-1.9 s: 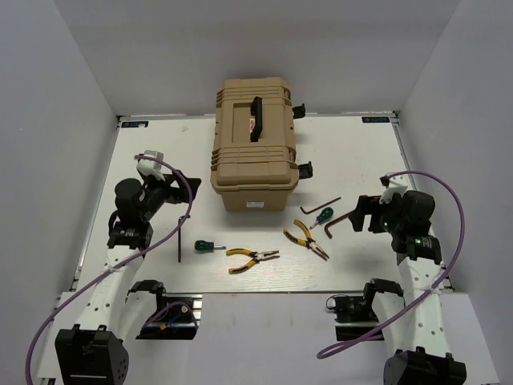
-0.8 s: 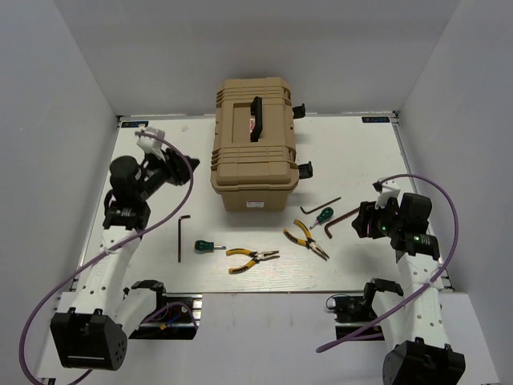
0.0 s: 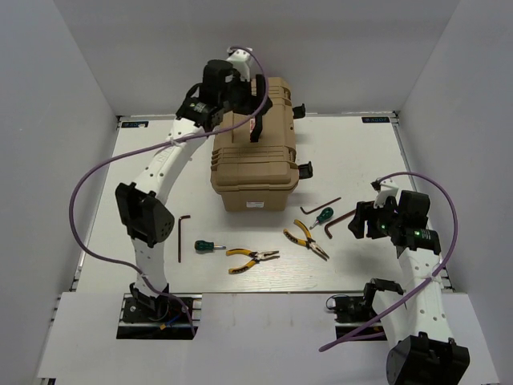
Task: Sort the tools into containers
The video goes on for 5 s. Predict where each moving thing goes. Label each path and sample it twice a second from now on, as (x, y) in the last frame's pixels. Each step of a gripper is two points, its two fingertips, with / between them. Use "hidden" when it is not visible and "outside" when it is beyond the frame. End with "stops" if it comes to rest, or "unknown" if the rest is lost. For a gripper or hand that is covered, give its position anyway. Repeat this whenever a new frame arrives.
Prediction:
tan toolbox: (255, 144) (255, 144) (254, 144) (253, 144) (252, 144) (251, 145) (250, 145) (248, 143) (243, 143) (237, 144) (233, 146)
robot's left gripper: (249, 100)/(270, 103) (249, 117)/(271, 121) (253, 118)/(260, 119) (249, 115)/(256, 116) (249, 116)/(255, 117) (248, 117)/(254, 117) (246, 116)/(253, 117) (219, 107)/(226, 107) (183, 110)/(190, 109) (163, 120)/(174, 117) (139, 139)/(164, 128)
robot's right gripper: (350, 225)/(367, 222) (349, 226)/(367, 222) (349, 226)/(367, 223) (342, 225)/(359, 221) (317, 181)/(325, 183) (299, 168)/(307, 172) stops

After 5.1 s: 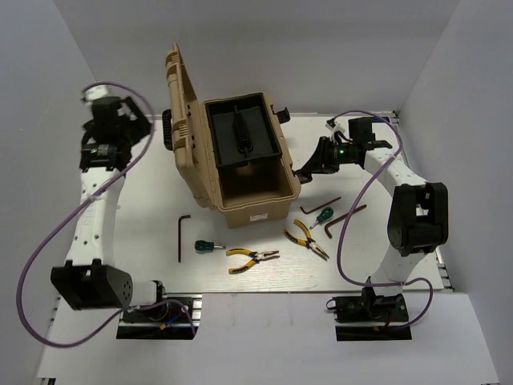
tan toolbox: (232, 146) (234, 146) (234, 146) (234, 146) (234, 146) (232, 145) (225, 142) (220, 140) stops
robot's left gripper: (117, 139)/(142, 124) (93, 152)/(114, 129) (122, 178)/(133, 167) (141, 203)/(156, 192) (150, 214)/(165, 204) (151, 218)/(166, 208) (153, 220)/(168, 210) (154, 224)/(169, 213) (151, 226)/(166, 214) (162, 229)/(170, 224) (163, 232)/(173, 225)
robot's right gripper: (303, 170)/(306, 171) (303, 170)/(312, 173) (320, 165)/(323, 165) (299, 202)/(302, 181) (280, 209)/(278, 188) (274, 207)/(273, 202) (260, 204)/(259, 199) (250, 205)/(250, 199) (247, 211)/(249, 188) (287, 159)/(287, 159) (316, 172)/(316, 172)

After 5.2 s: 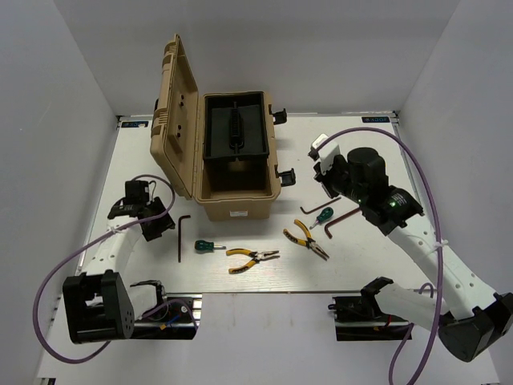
long brown hex key: (181, 237) (181, 237) (180, 237) (174, 239) (166, 234) (144, 206) (122, 159) (144, 105) (205, 64) (262, 84) hidden
robot's left gripper: (161, 234)/(173, 227) (170, 236)/(184, 230) (170, 239)/(182, 235) (172, 239)/(173, 239) (164, 235)/(165, 235) (142, 206)/(143, 206) (106, 159)/(107, 158) (130, 92)/(131, 92) (208, 65)/(209, 65) (265, 79)/(266, 79) (281, 112)/(282, 113)
robot's right gripper: (317, 174)/(317, 174) (318, 175)/(318, 175) (320, 174)/(320, 174) (323, 173)/(323, 173) (322, 173)/(322, 173) (321, 175)/(321, 175) (319, 177)/(319, 177) (318, 180)/(318, 180) (318, 181)/(318, 181) (318, 184)/(318, 184) (320, 188)/(320, 188)

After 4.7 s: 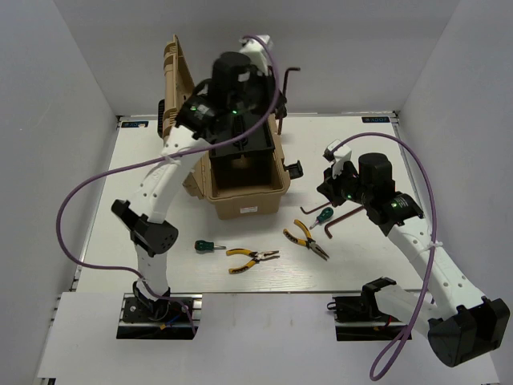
long brown hex key: (285, 98) hidden hidden hidden hidden hidden hidden (219, 136) stops
robot's left gripper: (283, 99)/(284, 99) (269, 110)/(270, 110) (246, 107)/(247, 107) (218, 113)/(219, 113) (214, 128)/(226, 128) (223, 128)/(227, 128) (238, 126)/(246, 127) (278, 189)/(278, 189) (262, 207)/(269, 225) (263, 213)/(269, 231) (263, 215)/(269, 232)
robot's right gripper: (318, 187)/(318, 187) (321, 188)/(321, 188) (324, 189)/(324, 189) (327, 193)/(327, 193) (329, 194)/(329, 194) (329, 194)/(329, 194) (325, 198)/(334, 193) (344, 208)/(344, 208) (348, 208)/(358, 208) (343, 216)/(354, 219) (348, 217)/(349, 217)

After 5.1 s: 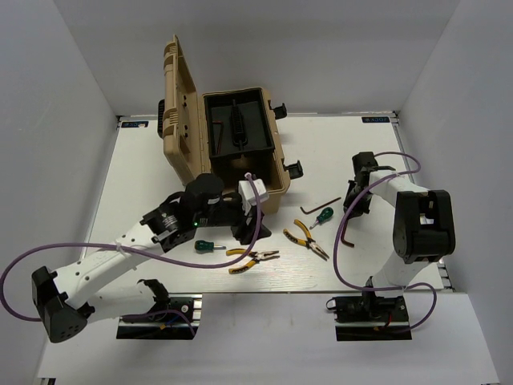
thick brown hex key: (347, 224) (335, 197) (301, 131) (260, 96) (221, 101) (218, 125) (215, 131) stops
robot's left gripper: (265, 215)/(271, 233) (273, 221)/(280, 238) (257, 183)/(267, 204) (255, 166)/(269, 183) (253, 165)/(268, 181) (245, 167)/(261, 185) (272, 181)/(272, 181) (321, 170)/(329, 180) (324, 197)/(330, 204) (326, 198)/(332, 205) (321, 201)/(326, 208)
robot's right gripper: (348, 216)/(349, 217) (350, 204)/(351, 205) (304, 123)/(305, 123) (254, 90)/(255, 90) (217, 106)/(217, 106) (218, 119)/(223, 119) (245, 92)/(245, 92) (350, 138)/(356, 137) (366, 197)/(366, 197) stops

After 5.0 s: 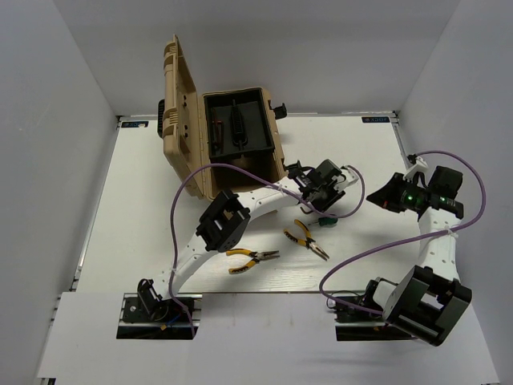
thin brown hex key: (320, 206) (320, 206) (318, 206) (331, 197) (337, 159) (299, 110) hidden hidden hidden hidden (228, 132)
robot's left gripper: (321, 201)/(327, 209) (320, 203)/(322, 206) (321, 205)/(321, 206) (332, 201)/(332, 201) (349, 163)/(349, 164) (269, 100)/(270, 100) (231, 119)/(231, 119) (216, 120)/(226, 121) (227, 118)/(227, 118) (240, 158)/(256, 168) (212, 200)/(231, 209)
robot's right gripper: (368, 197)/(368, 197) (370, 196)/(370, 196) (371, 195)/(375, 196) (374, 194)/(380, 197) (377, 194)/(382, 197) (365, 197)/(365, 197) (358, 202)/(358, 202) (341, 205)/(351, 202) (337, 215)/(342, 200) (333, 227)/(331, 210) (329, 230)/(326, 216)

